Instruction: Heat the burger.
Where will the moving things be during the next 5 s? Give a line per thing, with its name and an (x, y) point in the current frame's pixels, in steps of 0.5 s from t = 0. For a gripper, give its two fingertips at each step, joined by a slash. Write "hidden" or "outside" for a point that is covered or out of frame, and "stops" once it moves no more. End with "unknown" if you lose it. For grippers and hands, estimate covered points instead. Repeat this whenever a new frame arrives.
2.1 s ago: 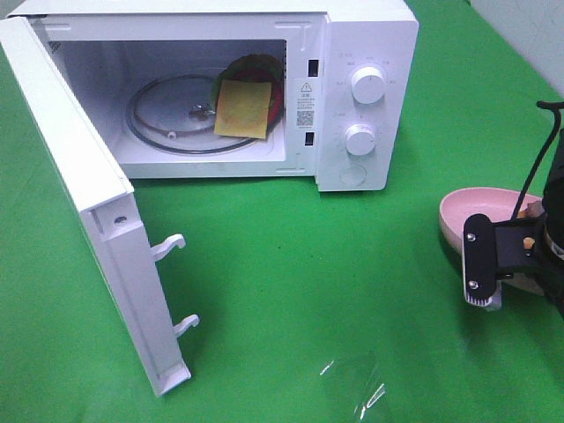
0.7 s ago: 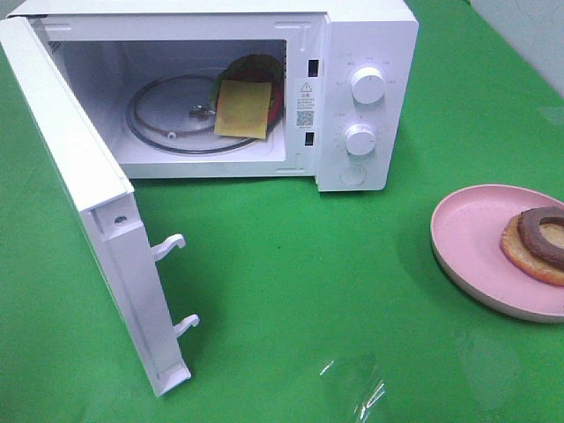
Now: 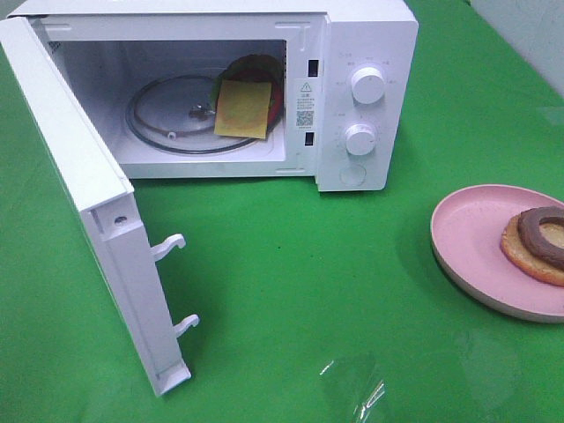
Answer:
white microwave door: (95, 201) (95, 201) (95, 201) (95, 201) (95, 201) (95, 201) (95, 201) (101, 197) (133, 175) (168, 133) (176, 108)
left gripper: outside outside outside outside outside outside outside (26, 142)/(24, 133) (91, 132)/(88, 123) (139, 104)/(135, 96) (192, 87)/(188, 79)

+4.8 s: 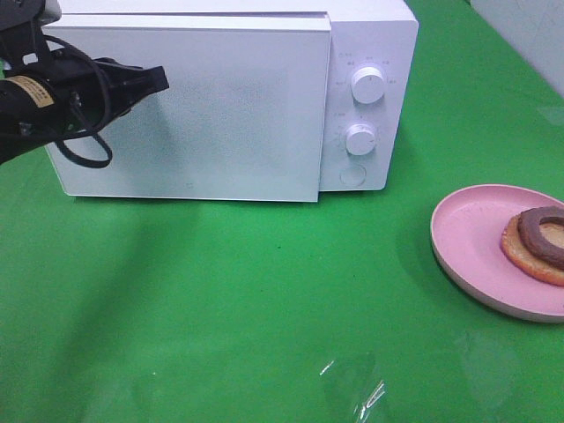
left gripper: (167, 82)/(162, 74) (231, 93)/(227, 86) (248, 71)/(246, 60) (226, 108)/(222, 101) (155, 40)/(152, 32) outside outside outside outside outside outside

